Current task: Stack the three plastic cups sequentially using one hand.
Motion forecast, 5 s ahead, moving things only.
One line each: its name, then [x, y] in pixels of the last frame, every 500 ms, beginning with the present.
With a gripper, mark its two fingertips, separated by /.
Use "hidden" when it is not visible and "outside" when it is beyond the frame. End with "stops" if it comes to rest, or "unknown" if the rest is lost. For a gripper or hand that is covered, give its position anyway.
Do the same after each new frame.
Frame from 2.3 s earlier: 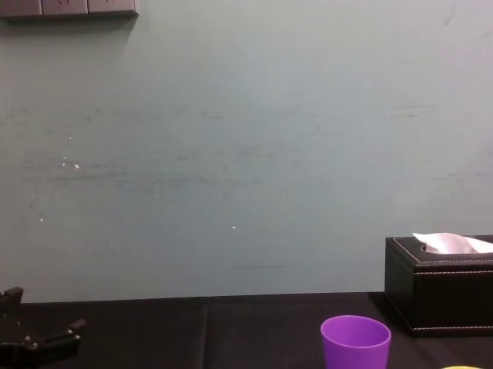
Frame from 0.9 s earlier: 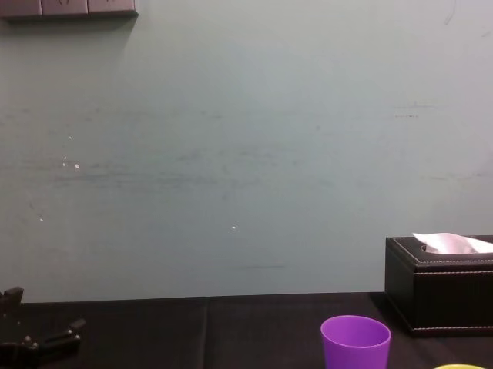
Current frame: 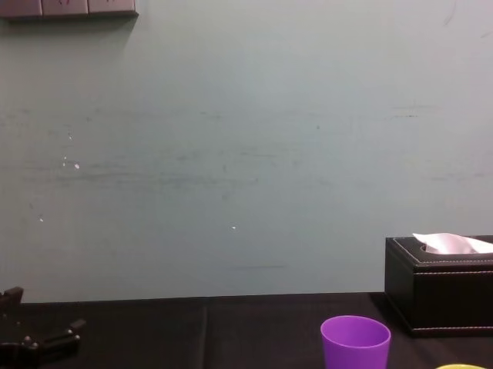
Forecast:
yellow plastic cup: [460, 367] [458, 367] [457, 367] [457, 367] [484, 350] [451, 323] [418, 295] [385, 268] [371, 278] [364, 288] [361, 303]
right gripper: outside outside outside outside [467, 361]/[491, 329] [431, 329]/[460, 299] [395, 296]/[428, 268] [359, 263]/[395, 238] [345, 273]/[381, 247] [339, 284]/[375, 258] [336, 300]/[373, 273]

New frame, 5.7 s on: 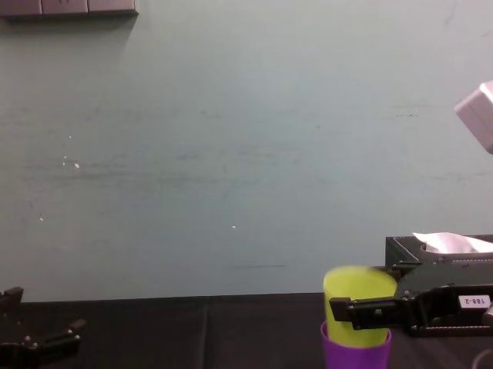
yellow plastic cup: [359, 317] [354, 347] stops
right gripper: [334, 309]/[371, 277] [333, 310]/[374, 274] [355, 301]/[395, 264] [401, 336]/[435, 288] [410, 363]/[442, 349] outside outside outside outside outside outside

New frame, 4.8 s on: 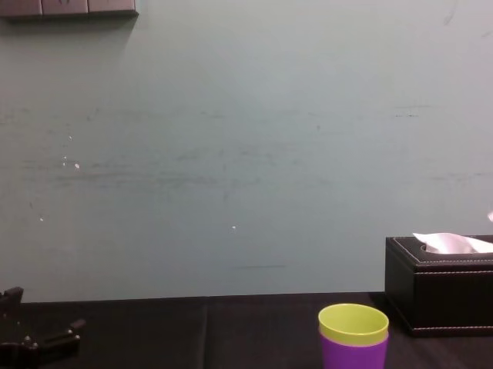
blue plastic cup: hidden hidden hidden hidden [368, 336] [374, 289] [372, 264] [365, 267] [361, 276] [358, 290] [358, 303]
right gripper: outside outside outside outside [350, 339]/[387, 304] [355, 287]/[390, 258] [352, 259]/[385, 234] [346, 263]/[377, 238] [341, 273]/[372, 248] [339, 289]/[370, 264] [339, 298]/[370, 272]

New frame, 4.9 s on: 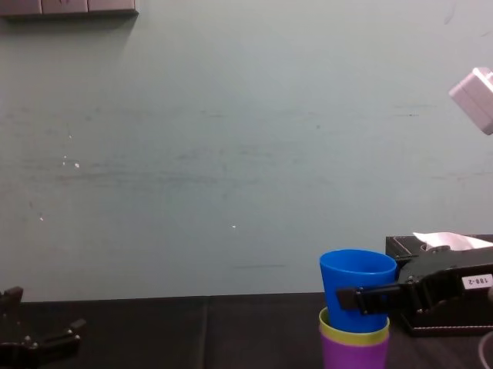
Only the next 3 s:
blue plastic cup: [358, 298] [355, 322] [354, 337] stops
right gripper: [340, 298]/[370, 272] [338, 299]/[372, 269] [348, 295]/[385, 263] [375, 284]/[415, 251] [414, 279]/[452, 247] [452, 300]/[478, 268] [475, 313]/[491, 281]

